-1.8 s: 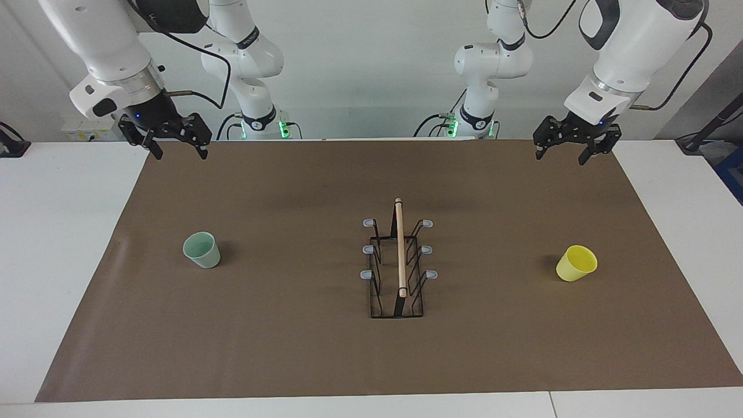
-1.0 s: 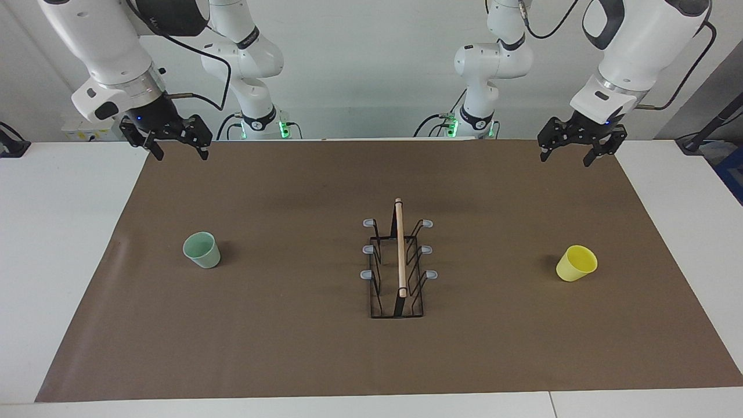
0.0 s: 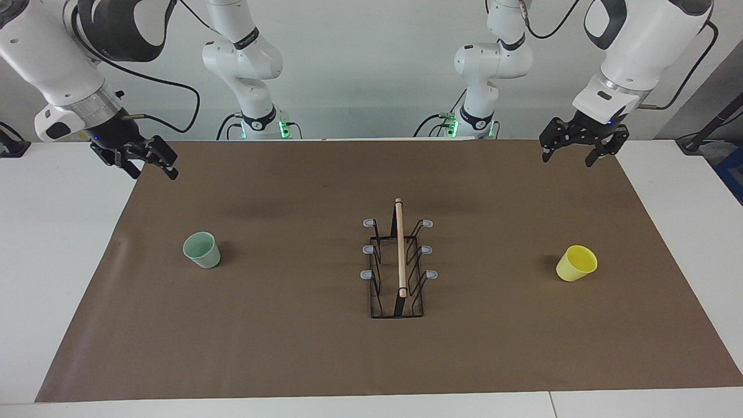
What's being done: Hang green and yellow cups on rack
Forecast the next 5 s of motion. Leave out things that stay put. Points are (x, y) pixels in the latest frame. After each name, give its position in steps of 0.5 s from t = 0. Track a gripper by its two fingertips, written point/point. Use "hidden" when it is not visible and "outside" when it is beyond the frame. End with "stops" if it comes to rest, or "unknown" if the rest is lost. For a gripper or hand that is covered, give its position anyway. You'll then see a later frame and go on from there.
robot's left gripper: (548, 159)/(588, 163) (547, 159)/(587, 163) (549, 164)/(589, 167) (570, 217)/(608, 217) (583, 271)/(612, 263) (604, 286)/(618, 267) (611, 298)/(608, 272) (607, 290)/(589, 262) (589, 273)/(569, 246) (581, 278)/(558, 253) (573, 283)/(550, 258)
robot's right gripper: (143, 177)/(179, 177) (158, 179)/(197, 180) (166, 180)/(206, 178) (171, 184)/(210, 180) (188, 219)/(226, 212) (192, 239)/(219, 220) (221, 258)/(224, 231) (222, 264)/(217, 237) (213, 264)/(208, 239) (208, 267)/(204, 243) (204, 266)/(200, 248)

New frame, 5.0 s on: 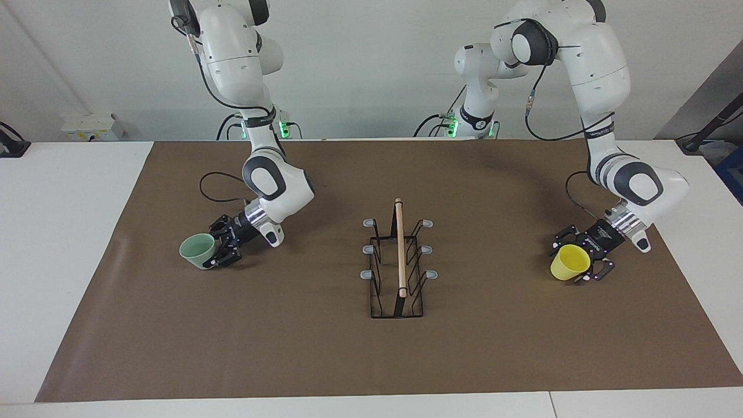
green cup: (200, 251) (201, 248) (207, 235) (220, 230) (230, 202) (250, 185) (277, 179) (302, 174) (334, 168) (354, 182) (351, 193)
yellow cup: (570, 261) (563, 262) (558, 258) (580, 252) (602, 239) (593, 230) (553, 231) (517, 229) (471, 216) (449, 210) (443, 212)
robot's left gripper: (573, 283)/(550, 258) (566, 282)/(544, 258) (563, 282)/(547, 265) (586, 277)/(569, 261) (618, 269)/(601, 253) (594, 253)/(588, 237) (558, 256)/(563, 241) (505, 251)/(519, 238) (453, 230)/(471, 220) (446, 227)/(464, 218) (440, 231)/(459, 224)
robot's right gripper: (204, 266)/(200, 248) (207, 262)/(210, 243) (208, 249)/(219, 231) (214, 244)/(232, 226) (214, 217)/(238, 200) (250, 195)/(272, 174) (275, 198)/(294, 174) (308, 187)/(324, 161) (341, 185)/(354, 159) (355, 196)/(366, 170) (343, 209)/(357, 185)

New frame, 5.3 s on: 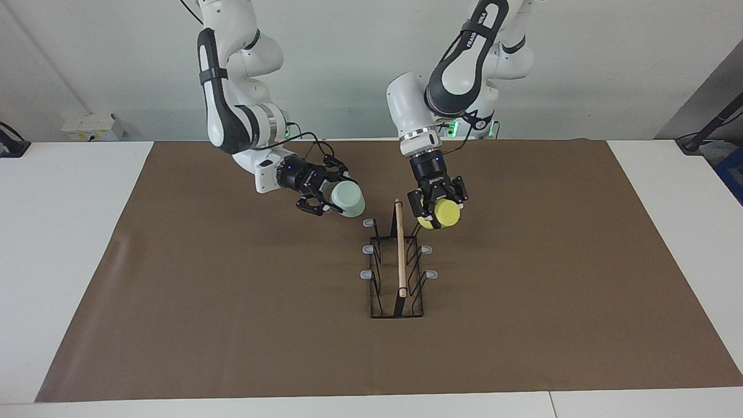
green cup: (347, 199) (362, 206) (364, 208) (364, 211) (368, 215) (374, 232) stops
yellow cup: (441, 214) (427, 221) (421, 234) stops
robot's left gripper: (432, 236)/(451, 229) (424, 239)/(442, 232) (419, 237)/(447, 227) (433, 239)/(462, 228) (453, 242)/(485, 229) (467, 238)/(505, 230) (508, 222)/(549, 223) (541, 190)/(582, 195) (539, 164)/(580, 169) (540, 156)/(582, 161) (542, 156)/(584, 162)
robot's right gripper: (348, 220)/(360, 197) (363, 215)/(374, 192) (358, 219)/(371, 197) (360, 220)/(373, 199) (364, 228)/(377, 208) (356, 238)/(375, 211) (322, 247)/(346, 222) (248, 252)/(272, 229) (217, 247)/(239, 221) (174, 231)/(207, 208) (164, 204)/(207, 192)

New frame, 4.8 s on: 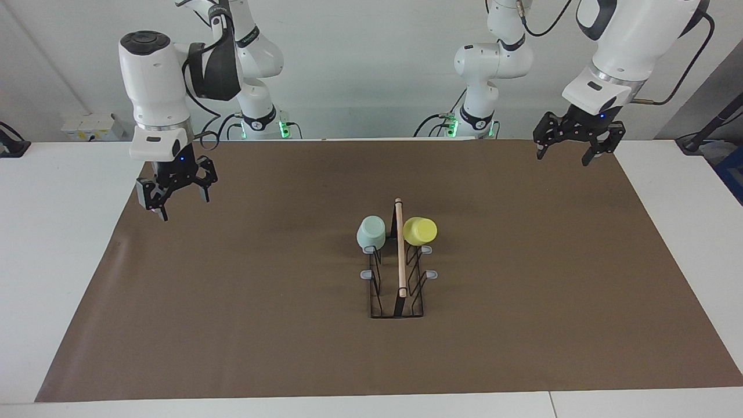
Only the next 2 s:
robot's right gripper: (165, 218)/(204, 201) (157, 179)/(204, 175) (174, 150)/(216, 151) (172, 154)/(212, 155) (168, 158)/(209, 159)

